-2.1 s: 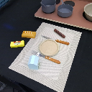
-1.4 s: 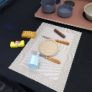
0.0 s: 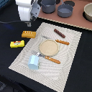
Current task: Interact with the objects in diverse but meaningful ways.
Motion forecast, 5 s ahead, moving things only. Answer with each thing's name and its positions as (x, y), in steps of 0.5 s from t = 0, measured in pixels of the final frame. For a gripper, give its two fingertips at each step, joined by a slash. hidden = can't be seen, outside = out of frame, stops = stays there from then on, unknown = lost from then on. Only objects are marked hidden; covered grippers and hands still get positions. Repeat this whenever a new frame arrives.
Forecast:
toy bread loaf: (29, 34) (29, 34) (29, 35) (29, 35) (30, 35) (34, 28) (41, 30) (45, 35) (48, 41) (50, 46) (50, 48)
gripper: (31, 20)/(32, 17) (31, 27)/(31, 24) (30, 33)/(30, 30) (29, 37)/(30, 34) (30, 36)/(31, 33) (35, 29)/(36, 26) (40, 33)/(42, 30) (44, 37)/(46, 34) (47, 42)/(50, 40) (49, 48)/(52, 45) (52, 45)/(55, 43)

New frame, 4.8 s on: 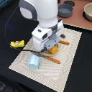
gripper: (50, 47)/(53, 45) (56, 41)/(59, 38) (52, 35)/(55, 32) (42, 38)/(45, 35) (38, 41)/(39, 36) (35, 51)/(36, 46) (33, 57)/(34, 52) (33, 59)/(34, 54) (33, 61)/(34, 56) (31, 64)/(32, 59) (33, 64)/(34, 59)

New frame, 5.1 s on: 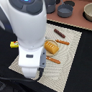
light blue carton: hidden hidden hidden hidden hidden (35, 32) (31, 34) stops
gripper: (34, 62)/(35, 57) (32, 53)/(32, 48) (31, 46)/(30, 41) (32, 38)/(31, 34) (34, 32)/(33, 28) (32, 32)/(31, 29) (30, 34)/(29, 30) (31, 27)/(31, 24) (22, 29)/(23, 25) (17, 36)/(17, 33) (19, 40)/(20, 36)

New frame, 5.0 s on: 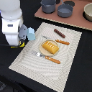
yellow butter box: (17, 44) (17, 44) (17, 44) (17, 44) (19, 44) (20, 44) (23, 48) (28, 55) (33, 61) (34, 63) (34, 64)
gripper: (19, 40)/(20, 36) (20, 45)/(21, 41) (20, 46)/(21, 42) (20, 45)/(20, 42) (18, 43)/(19, 39) (22, 44)/(22, 41) (25, 50)/(26, 46) (29, 58)/(30, 54) (34, 63)/(36, 59) (37, 65)/(39, 61) (41, 60)/(43, 56)

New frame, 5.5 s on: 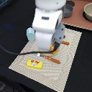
brown toy sausage: (60, 33) (60, 33) (60, 33) (60, 33) (60, 33) (60, 33) (60, 33) (60, 33) (62, 32) (65, 25) (62, 15)
gripper: (51, 42)/(52, 38) (61, 30)/(61, 26) (64, 25)/(66, 22) (64, 26)/(66, 23) (63, 29)/(65, 26) (62, 32)/(64, 30) (61, 33)/(63, 31) (61, 34)/(63, 31) (63, 33)/(65, 31) (65, 24)/(68, 22) (60, 14)/(63, 12)

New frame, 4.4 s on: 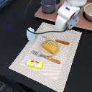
brown toy sausage: (65, 27) (63, 16) (57, 12) (50, 17) (43, 21) (39, 25) (37, 28) stops
gripper: (65, 27)/(67, 24) (62, 15)/(64, 13) (56, 12)/(58, 10) (50, 15)/(52, 13) (43, 21)/(46, 19) (37, 25)/(39, 24) (37, 25)/(40, 23) (37, 18)/(40, 16) (36, 14)/(38, 11) (34, 17)/(34, 15) (33, 21)/(32, 18)

